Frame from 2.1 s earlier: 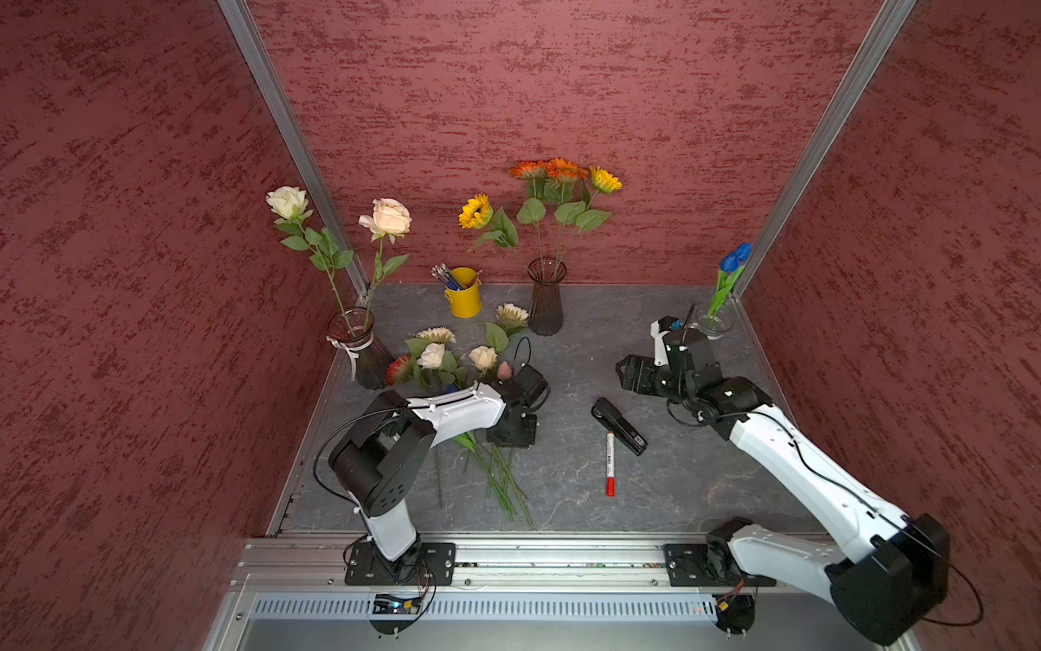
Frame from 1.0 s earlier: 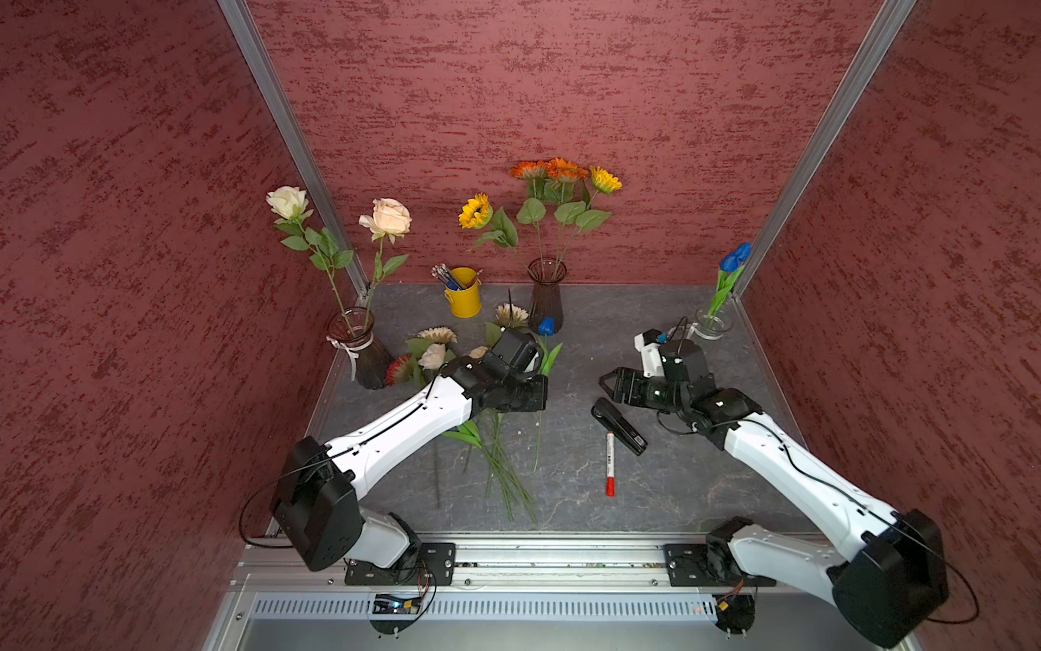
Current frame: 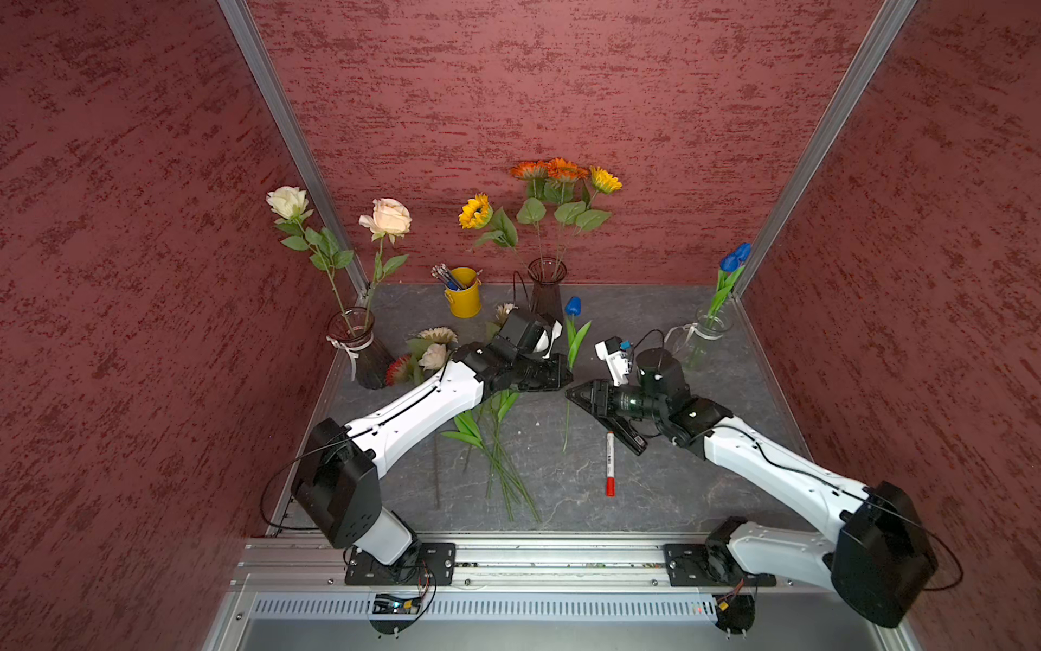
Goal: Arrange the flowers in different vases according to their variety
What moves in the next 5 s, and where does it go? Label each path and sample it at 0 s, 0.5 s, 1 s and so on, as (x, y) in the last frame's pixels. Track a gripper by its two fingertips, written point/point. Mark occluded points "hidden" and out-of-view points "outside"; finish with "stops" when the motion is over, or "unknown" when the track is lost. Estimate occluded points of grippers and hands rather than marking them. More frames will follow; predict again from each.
blue tulip: (573, 356) (571, 353) (587, 345) (703, 298) (737, 268) (750, 240) (744, 269) (743, 297) stops
robot's left gripper: (571, 378)/(572, 378) (560, 378)/(585, 376) (518, 365)/(553, 359) (495, 393)/(530, 387) (476, 416)/(512, 407) (465, 427)/(501, 416) (459, 435)/(495, 423) (455, 437)/(492, 423) (467, 451)/(492, 438) (477, 459)/(488, 453) (489, 454)/(496, 451)
robot's right gripper: (565, 394)/(575, 395) (564, 394)/(564, 394) (581, 388)/(582, 388) (680, 346)/(682, 346) (715, 310)/(716, 310) (741, 270)/(743, 270) (722, 292)/(738, 296) (716, 296)/(758, 310) (695, 308)/(736, 321) (654, 332)/(691, 339) (651, 336)/(688, 343)

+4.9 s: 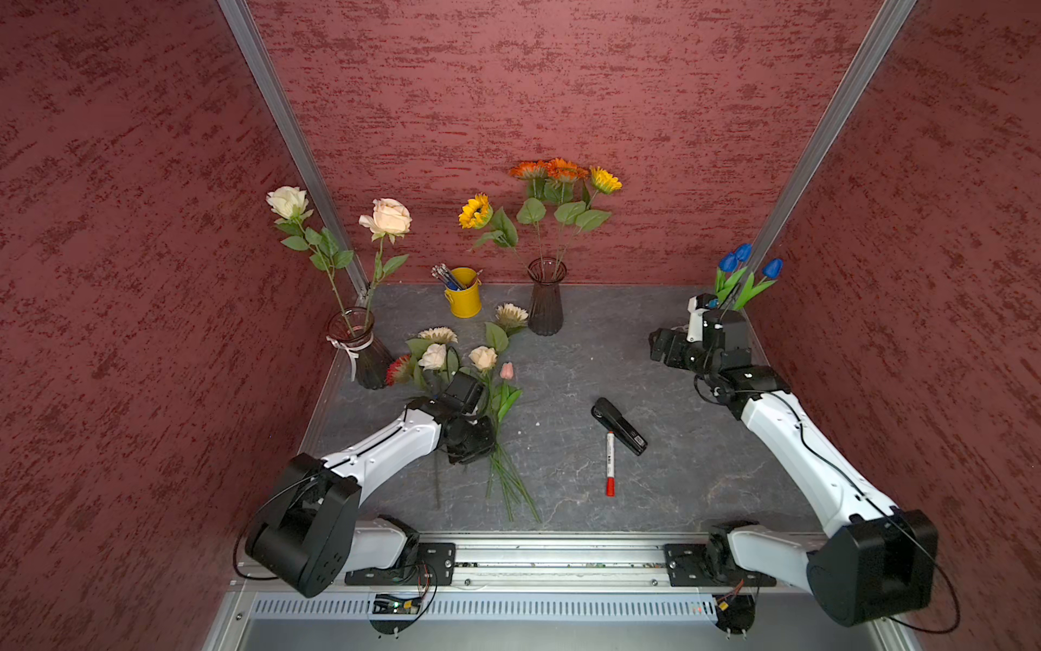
pale pink rose: (462, 407) (462, 407) (462, 407) (462, 407) (462, 407) (463, 407) (466, 408) (465, 410) (465, 411) (471, 406) (481, 396)

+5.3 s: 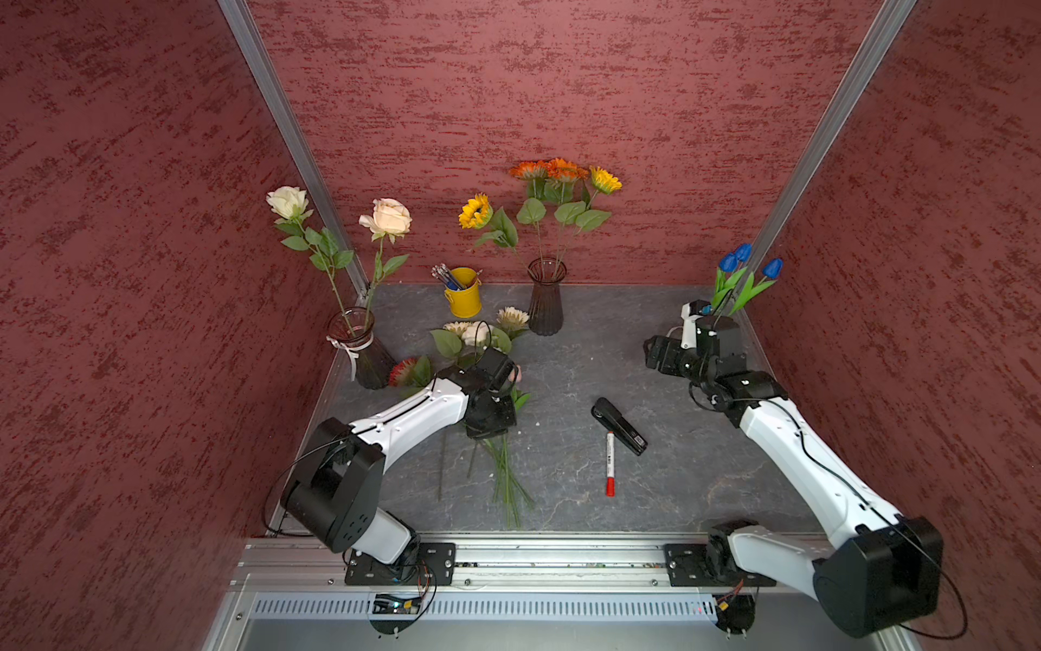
pale pink rose: (486, 391) (492, 361) (507, 322) (404, 236) (289, 171) (268, 164) (279, 175) (317, 200) (341, 236) (360, 265) (361, 265)
robot's left gripper: (504, 431)/(506, 431) (501, 416)/(502, 416) (503, 403)/(505, 403) (444, 334)/(446, 334) (341, 269)/(344, 268) (320, 252)/(322, 251) (326, 257)/(329, 257) (348, 269)/(351, 269) (332, 298)/(377, 287) (346, 360)/(391, 343) (374, 406)/(413, 385)
robot's right gripper: (645, 344)/(680, 350) (641, 345)/(675, 351) (625, 353)/(659, 357) (612, 359)/(645, 363) (596, 366)/(629, 368) (592, 363)/(624, 365) (585, 353)/(617, 355) (583, 350)/(616, 352) (538, 387)/(570, 382) (510, 420)/(534, 418) (502, 429)/(517, 430)

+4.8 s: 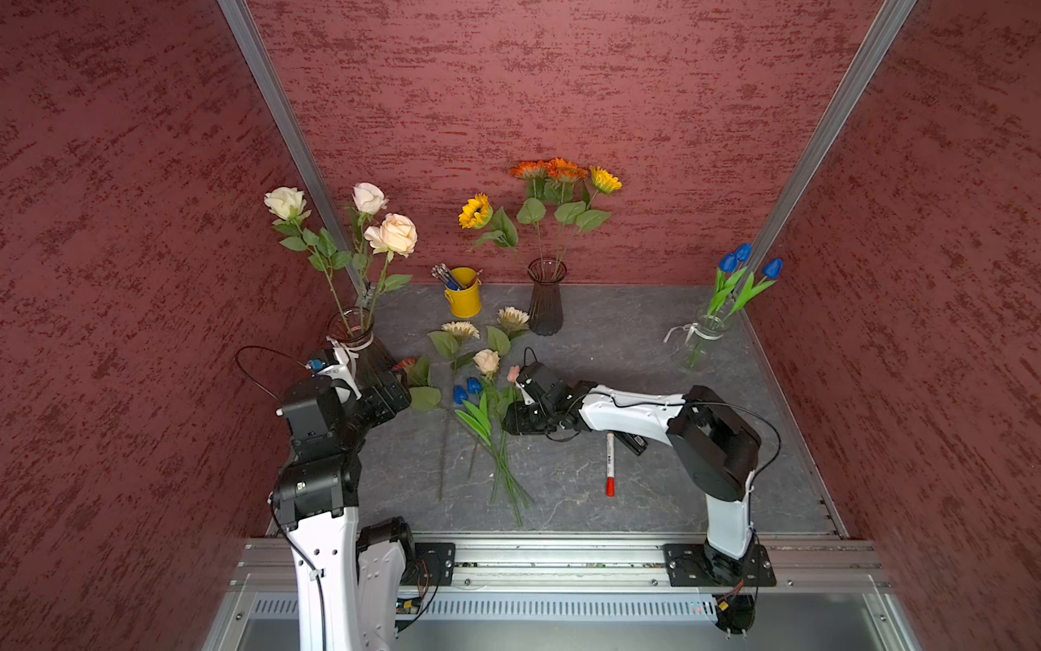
pink tulip: (507, 422) (507, 422) (505, 420) (529, 391) (604, 315) (726, 223) (737, 233) (723, 270) (709, 299) stops
robot's left gripper: (363, 392)/(404, 372) (387, 417)/(425, 396) (395, 418)/(432, 397) (411, 422)/(447, 402) (429, 431)/(465, 413) (438, 438)/(475, 420) (440, 441)/(477, 423) (440, 446)/(477, 427) (457, 461)/(485, 444) (479, 469)/(495, 461) (493, 468)/(500, 465)
robot's right gripper: (503, 426)/(521, 426) (502, 430)/(512, 431) (503, 430)/(505, 430) (512, 412)/(513, 412) (612, 322)/(614, 322) (715, 248)/(717, 248) (736, 251)/(738, 251) (713, 277)/(749, 284) (714, 296)/(750, 305) (662, 327)/(692, 332) (649, 345)/(677, 349)

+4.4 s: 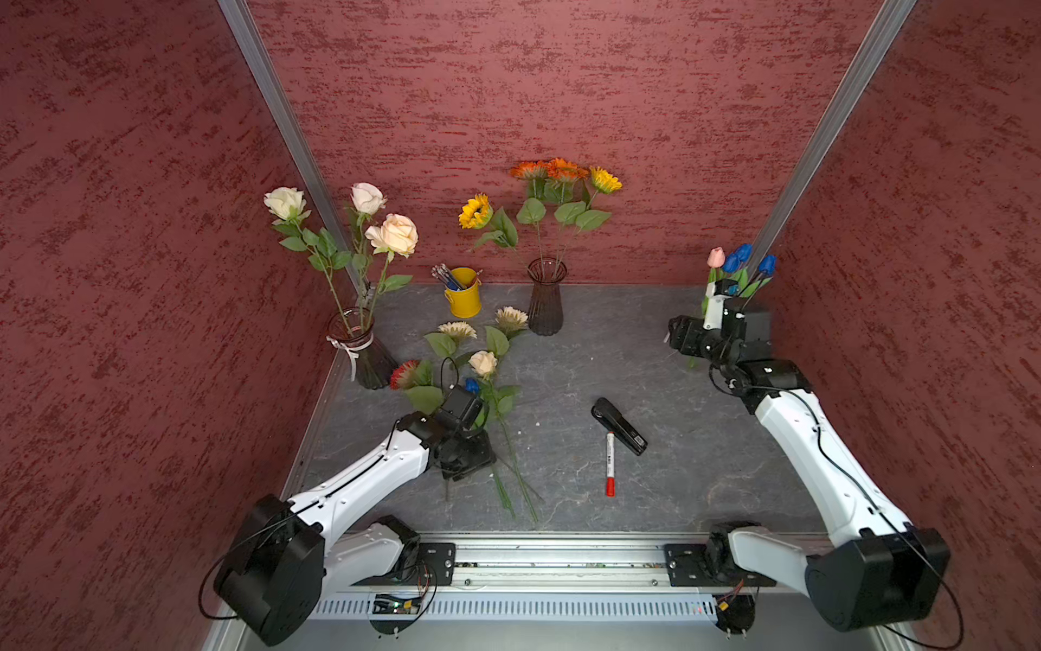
blue tulip: (488, 433) (488, 433) (488, 433) (488, 433) (489, 433) (494, 424) (513, 395) (537, 372) (546, 364) (587, 329) (684, 275)
robot's left gripper: (477, 468)/(495, 460) (490, 469)/(499, 466) (500, 461)/(500, 461) (497, 454)/(502, 453) (496, 460)/(502, 458) (501, 460)/(502, 459) (518, 433)/(519, 433) (537, 416)/(538, 416) (531, 413)/(550, 415) (510, 412)/(544, 415) (496, 433)/(530, 433)
robot's right gripper: (671, 322)/(700, 328) (650, 343)/(678, 347) (649, 346)/(676, 350) (625, 360)/(651, 363) (624, 360)/(650, 363) (624, 360)/(650, 363) (567, 383)/(588, 384) (527, 392)/(542, 391) (530, 394)/(530, 394) (598, 339)/(599, 339) (719, 272)/(721, 273)

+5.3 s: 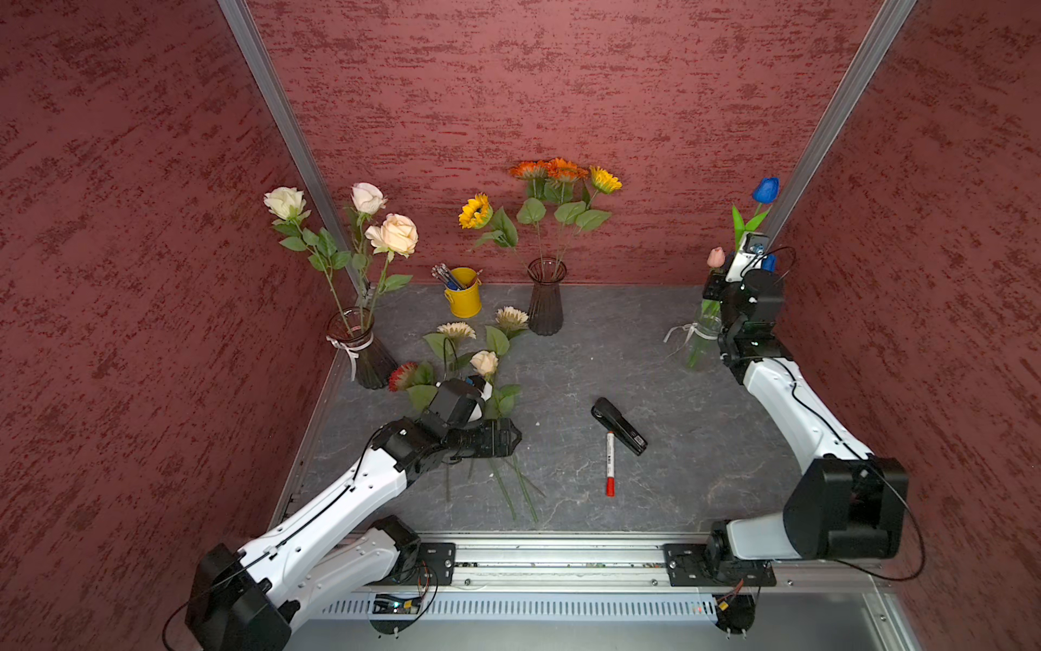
blue tulip: (742, 242) (737, 301) (737, 312) stops
blue tulip: (486, 436) (486, 436) (486, 436) (486, 436) (488, 436) (494, 425) (503, 379) (515, 356) (523, 351) (527, 349) (554, 340)
robot's left gripper: (486, 439)/(521, 437) (467, 447)/(503, 442) (466, 457)/(499, 444) (475, 470)/(497, 462) (487, 470)/(496, 467) (491, 462)/(492, 462) (508, 409)/(509, 409) (522, 392)/(523, 392) (530, 388)/(531, 388) (535, 386)/(536, 386) (512, 388)/(544, 386)
robot's right gripper: (734, 258)/(736, 258) (713, 286)/(756, 295) (711, 312)/(753, 326) (650, 343)/(688, 351) (624, 356)/(661, 361) (622, 358)/(658, 363) (567, 377)/(594, 376) (533, 396)/(546, 389) (528, 398)/(535, 394) (527, 400)/(531, 398) (537, 396)/(538, 396)

